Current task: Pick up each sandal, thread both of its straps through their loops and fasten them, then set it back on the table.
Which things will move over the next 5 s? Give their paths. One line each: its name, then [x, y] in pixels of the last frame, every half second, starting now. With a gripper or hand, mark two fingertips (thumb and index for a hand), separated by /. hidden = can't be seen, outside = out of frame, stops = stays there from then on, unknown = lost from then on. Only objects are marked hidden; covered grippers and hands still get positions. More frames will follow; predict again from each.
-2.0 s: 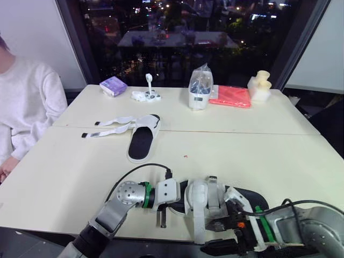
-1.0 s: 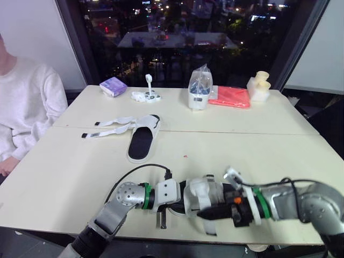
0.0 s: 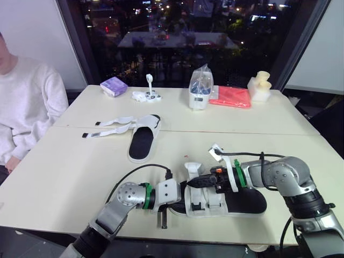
white strapped sandal: [215, 198] [215, 198] [215, 198] [215, 198] [215, 198] [214, 197] [212, 195] stops
right gripper: [187, 183]/[188, 184] [189, 186]/[191, 186] [189, 194]/[191, 193] [197, 209]/[197, 197] [217, 236]/[216, 207] [201, 240]/[207, 215] [194, 238]/[202, 213] [193, 233]/[200, 209] [190, 231]/[198, 208] [188, 229]/[194, 213] [192, 227]/[194, 224]
person's hand: [5, 166]/[10, 174] [5, 166]/[10, 174] [6, 166]/[10, 174] [6, 166]/[11, 173] [7, 166]/[11, 173] [6, 166]/[10, 173] [5, 167]/[9, 174] [2, 169]/[6, 176] stops

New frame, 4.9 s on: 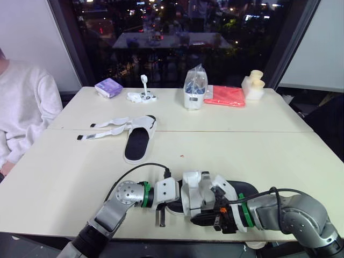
white strapped sandal: [210, 195] [210, 201] [210, 203] [209, 203] [210, 203] [210, 203] [206, 199] [201, 196] [200, 196] [210, 167] [222, 132]
white strapped sandal: [138, 137] [137, 137] [137, 137] [137, 137] [137, 137] [137, 137] [133, 137] [128, 136] stops
left gripper: [195, 196]/[195, 198] [195, 204]/[195, 206] [198, 212]/[198, 214] [199, 212]/[199, 215] [200, 212]/[200, 214] [200, 212]/[200, 214] [193, 204]/[193, 206] [169, 190]/[169, 192] [160, 184]/[160, 185] [158, 177]/[158, 179] [156, 170]/[156, 171]
right gripper: [190, 220]/[193, 217] [199, 248]/[201, 247] [197, 227]/[199, 226] [189, 198]/[191, 196] [183, 191]/[185, 182] [182, 181]/[186, 183] [202, 171]/[205, 152] [210, 166]/[214, 177] [187, 179]/[192, 187] [194, 151]/[197, 156] [210, 111]/[211, 116]

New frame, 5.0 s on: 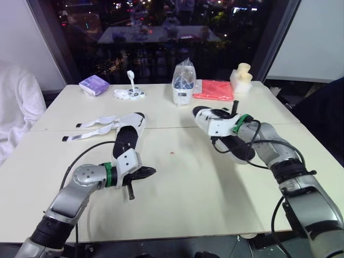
white strapped sandal: [222, 132] [226, 141] [228, 141] [229, 142] stops
white strapped sandal: [126, 135] [123, 136] [125, 136] [126, 136] [128, 135] [130, 135] [130, 135] [160, 142] [169, 170] [170, 183] [169, 183]
left gripper: [156, 170]/[156, 171] [157, 163]/[157, 164] [149, 151]/[149, 153] [140, 139]/[141, 142] [136, 127]/[137, 133] [136, 118]/[136, 126] [137, 119]/[137, 123] [170, 127]/[169, 131] [181, 163]/[179, 166] [183, 177]/[176, 184] [170, 170]/[160, 185]
right gripper: [210, 111]/[211, 116] [218, 121]/[219, 127] [213, 134]/[218, 129] [209, 147]/[218, 130] [204, 152]/[216, 131] [201, 150]/[214, 130] [203, 148]/[217, 129] [209, 148]/[224, 129] [213, 149]/[228, 130] stops

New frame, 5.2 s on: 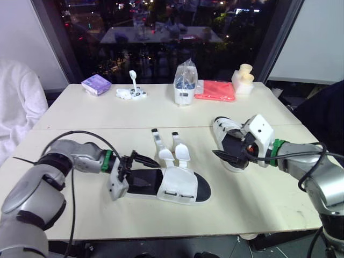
left gripper: [161, 166]/[150, 184] [159, 162]/[150, 168] [157, 157]/[150, 151] [159, 156]/[150, 152] [170, 149]/[162, 150] [174, 140]/[166, 145] [172, 128]/[166, 137] [169, 120]/[166, 126] [178, 126]/[176, 128] [180, 183]/[178, 186] [163, 210]/[150, 211]
right gripper: [212, 151]/[227, 132] [210, 160]/[219, 149] [208, 170]/[212, 165] [200, 182]/[201, 180] [190, 185]/[191, 183] [186, 186]/[187, 184] stops

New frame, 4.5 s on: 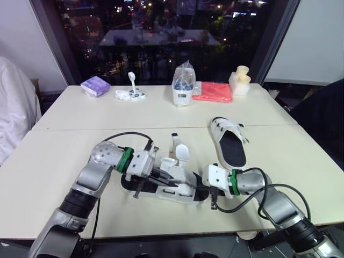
left gripper: [180, 183]/[178, 186] [163, 210]/[150, 211] [151, 232]/[133, 226] [162, 231]/[158, 209] [175, 221]/[168, 207] [167, 182]/[164, 181] [173, 172]/[172, 173] [181, 172]/[179, 173] stops

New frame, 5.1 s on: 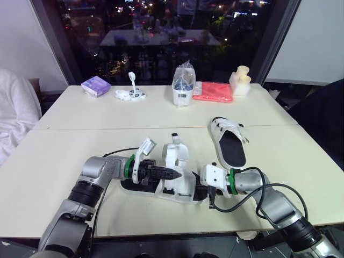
left gripper: [182, 175]/[180, 176] [169, 188]/[170, 182] [156, 202]/[160, 188] [150, 221]/[154, 198] [164, 222]/[163, 198] [163, 228]/[161, 203] [175, 228]/[171, 204] [166, 235]/[164, 229] [154, 245]/[153, 243] [160, 222]/[158, 220] [176, 187]/[174, 186]

